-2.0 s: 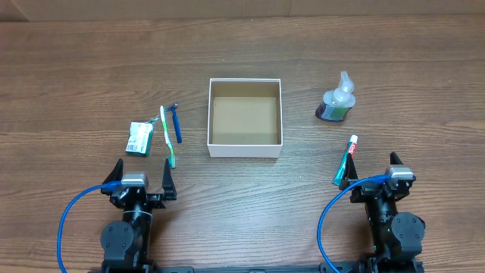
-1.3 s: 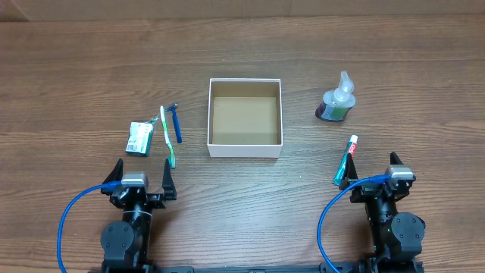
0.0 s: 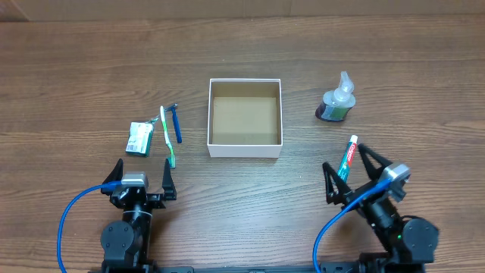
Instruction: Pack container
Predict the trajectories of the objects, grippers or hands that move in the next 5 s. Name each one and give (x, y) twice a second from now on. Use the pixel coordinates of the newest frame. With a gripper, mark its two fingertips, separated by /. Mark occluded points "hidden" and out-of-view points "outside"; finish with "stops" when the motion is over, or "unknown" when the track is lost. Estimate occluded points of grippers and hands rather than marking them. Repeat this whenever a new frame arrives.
soap pump bottle: (336, 102) (336, 102) (336, 102) (336, 102) (336, 102) (337, 102) (340, 103) (340, 103) (338, 104) (335, 102) (311, 97)
robot's right gripper: (326, 164)/(360, 146) (335, 54)/(373, 55) (336, 51)/(376, 44) (326, 75)/(353, 69) (329, 74)/(349, 72) (335, 78)/(350, 77) (337, 80)/(347, 79) (334, 84)/(350, 83) (335, 83)/(345, 82) (336, 80)/(343, 80) (324, 66)/(332, 65)

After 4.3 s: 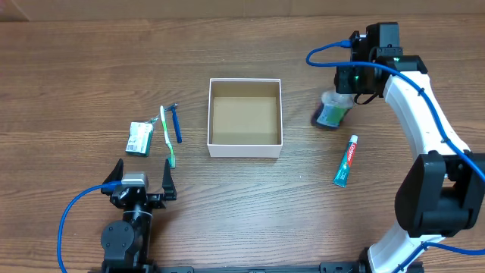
soap pump bottle: (334, 105) (327, 98) (288, 97) (258, 98) (257, 100) (261, 99) stops
robot's right gripper: (336, 81)/(343, 81) (341, 68)/(349, 67) (274, 76)/(283, 73) (255, 62)/(264, 60) (251, 66)/(259, 65) (254, 68)/(262, 66) (241, 77)/(277, 67) (284, 60)/(331, 57) (369, 110)/(413, 131) (343, 144)/(374, 163) (335, 151)/(364, 167)

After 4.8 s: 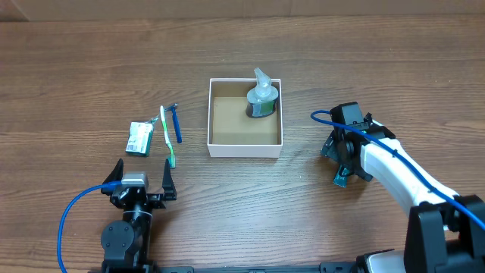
toothpaste tube: (346, 162) (346, 162) (344, 158) (340, 145) (316, 136) (273, 132) hidden (264, 120) (254, 130) (250, 143) (250, 143)
robot's right gripper: (335, 150)/(365, 167) (334, 159)/(362, 172) (342, 162)/(350, 166) (348, 158)/(354, 160) (315, 127)/(323, 128) (269, 132)/(277, 132) (263, 124)/(270, 123) (263, 117)/(271, 117) (261, 120)/(271, 119) (271, 120)/(283, 120) (360, 117)/(398, 136)

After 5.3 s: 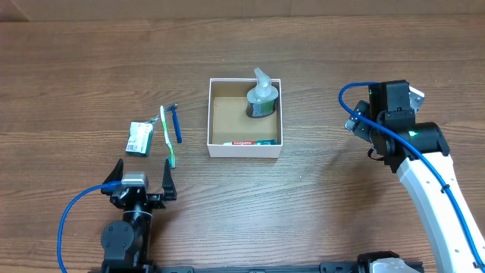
green toothbrush: (167, 137) (167, 137) (167, 137) (167, 137) (167, 137) (167, 137) (167, 137) (166, 138) (164, 128) (171, 100) (223, 95)
robot's left gripper: (124, 160)/(166, 161) (149, 159)/(185, 166) (146, 171)/(180, 168) (142, 130)/(179, 124) (160, 140)/(183, 136) (158, 140)/(176, 136) (159, 140)/(174, 136) (164, 138)/(168, 137) (163, 126)/(164, 126) (168, 91)/(168, 91) (226, 88)/(227, 88)

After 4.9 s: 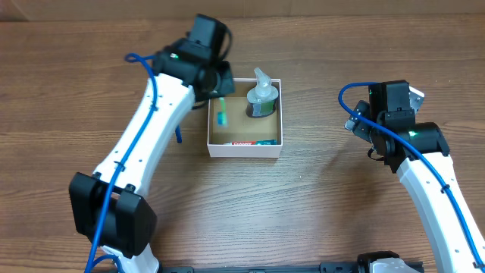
green toothbrush: (221, 93) (238, 106) (244, 121) (246, 127) stops
blue razor: (175, 123) hidden (175, 123) (175, 123) (175, 123) (175, 123) (175, 123) (179, 122) hidden hidden (182, 100)
robot's left gripper: (219, 86)/(220, 86) (237, 96)/(237, 96) (233, 104)/(256, 94) (162, 110)/(197, 96) (166, 130)/(199, 119) (164, 136)/(196, 125) (168, 134)/(191, 126) (178, 129)/(182, 127) (170, 134)/(190, 128) (176, 133)/(179, 132) (176, 107)/(177, 107)

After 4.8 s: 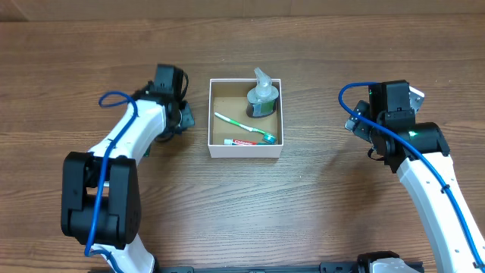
blue razor: (176, 115) (191, 78) (236, 97) (237, 114) stops
green and white packet: (139, 139) (139, 139) (139, 139) (139, 139) (139, 139) (139, 139) (141, 138) (144, 128) (173, 105) (223, 94) (236, 104)
robot's left gripper: (177, 125)/(179, 125) (197, 86)/(197, 86) (232, 104)/(245, 101) (167, 119)/(203, 107) (107, 135)/(143, 123) (125, 140)/(159, 139) (129, 143)/(162, 143) (139, 141)/(152, 141) (160, 107)/(172, 104) (227, 98)/(238, 95) (231, 100)/(253, 95)

